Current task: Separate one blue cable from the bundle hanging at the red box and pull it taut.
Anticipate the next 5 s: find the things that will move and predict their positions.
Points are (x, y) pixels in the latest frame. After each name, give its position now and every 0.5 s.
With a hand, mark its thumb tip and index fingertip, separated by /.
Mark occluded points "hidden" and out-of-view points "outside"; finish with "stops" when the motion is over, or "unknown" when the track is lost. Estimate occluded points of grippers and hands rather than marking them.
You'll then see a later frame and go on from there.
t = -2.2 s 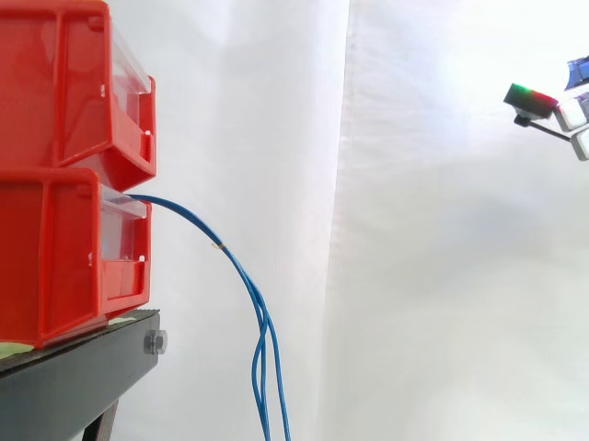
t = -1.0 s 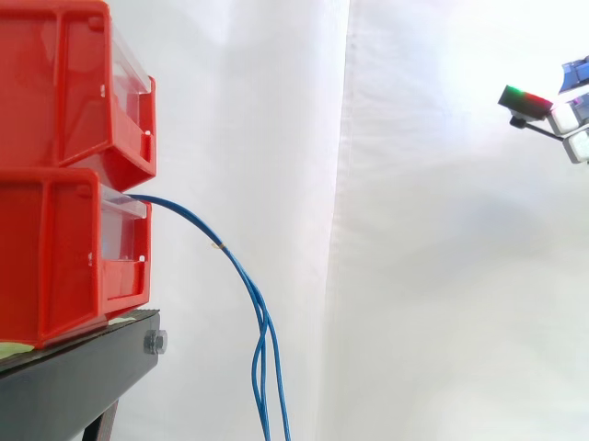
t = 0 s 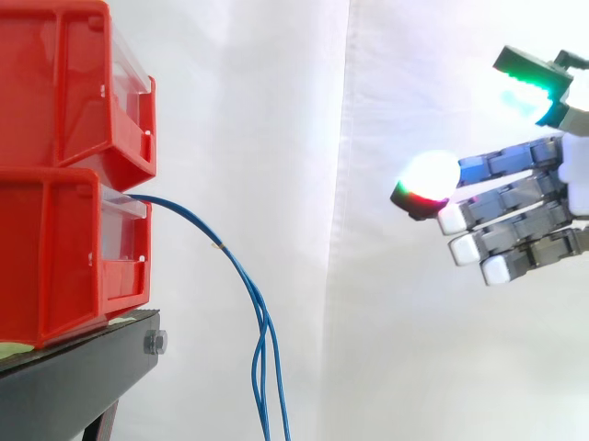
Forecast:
single blue cable: (250, 280) (250, 280) (250, 280) (250, 280) (250, 280) (251, 281) (254, 281) (260, 280) (268, 279) (297, 273) (330, 263)
blue cable pair with yellow tie: (247, 283) (247, 283) (247, 283) (247, 283) (247, 283) (247, 283) (251, 283) (255, 283) (262, 280) (287, 269) (318, 256)
five-fingered robot hand: (497, 92)/(408, 178) (471, 136)/(386, 218) (444, 181)/(365, 258) (404, 228)/(331, 300) (332, 264)/(258, 341) (298, 269)/(209, 362) (299, 250)/(193, 351) (299, 243)/(195, 335) (297, 239)/(206, 313) (297, 211)/(221, 265) (297, 196)/(237, 231)

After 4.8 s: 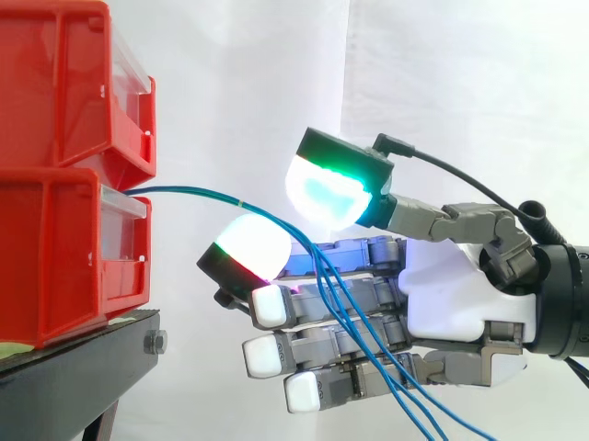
single blue cable: (330, 266) (330, 260) (329, 257) (328, 255) (328, 254) (329, 252) (331, 250) (333, 250) (335, 251) (339, 250) (342, 248)
blue cable pair with yellow tie: (316, 256) (322, 256) (323, 254) (319, 250) (319, 250) (320, 249) (320, 245) (318, 243) (320, 244) (328, 245) (327, 241)
five-fingered robot hand: (296, 197)/(234, 232) (299, 195)/(243, 230) (298, 196)/(249, 231) (295, 205)/(253, 232) (302, 220)/(255, 232) (303, 219)/(257, 231) (297, 208)/(259, 230) (300, 211)/(260, 229) (306, 214)/(262, 228) (304, 198)/(267, 226) (305, 203)/(272, 224)

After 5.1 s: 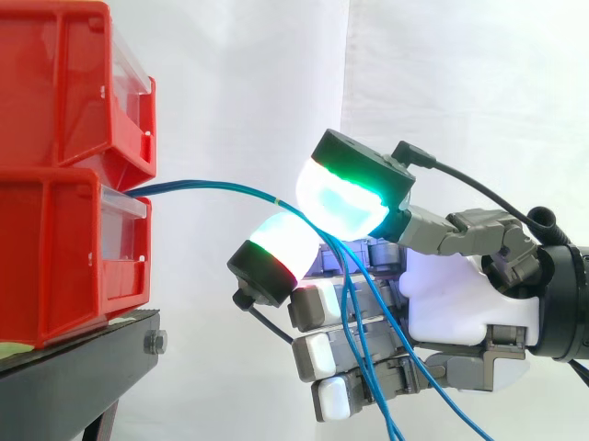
blue cable pair with yellow tie: (327, 240) (333, 242) (325, 241) (325, 241) (324, 242) (319, 245) (297, 259) (274, 272) (268, 276) stops
five-fingered robot hand: (306, 204)/(273, 223) (304, 200)/(272, 223) (307, 213)/(272, 223) (303, 209)/(269, 224) (299, 205)/(266, 224) (298, 202)/(264, 224) (304, 201)/(268, 225) (311, 200)/(273, 225) (305, 199)/(274, 226) (295, 198)/(274, 227) (292, 197)/(277, 226)

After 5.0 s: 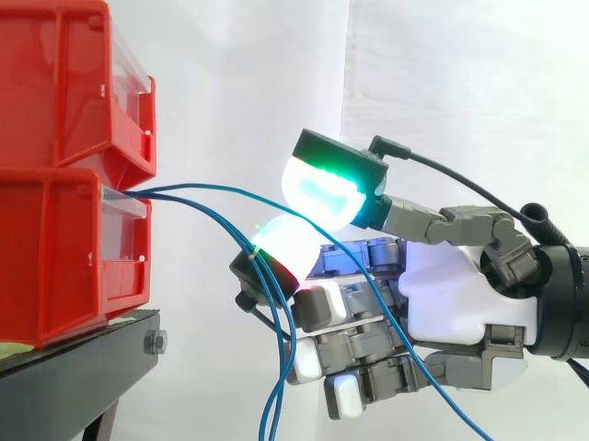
single blue cable: (341, 246) (339, 248) (342, 251) (353, 262) (349, 265) (344, 268) (344, 258) (347, 240) (350, 221) (352, 228) (352, 230)
five-fingered robot hand: (292, 197)/(277, 226) (292, 199)/(278, 227) (294, 202)/(280, 230) (294, 204)/(280, 233) (295, 215)/(283, 242) (296, 225)/(285, 252) (322, 225)/(313, 251) (366, 218)/(357, 243) (410, 211)/(401, 235) (413, 217)/(406, 240) (413, 219)/(406, 242)

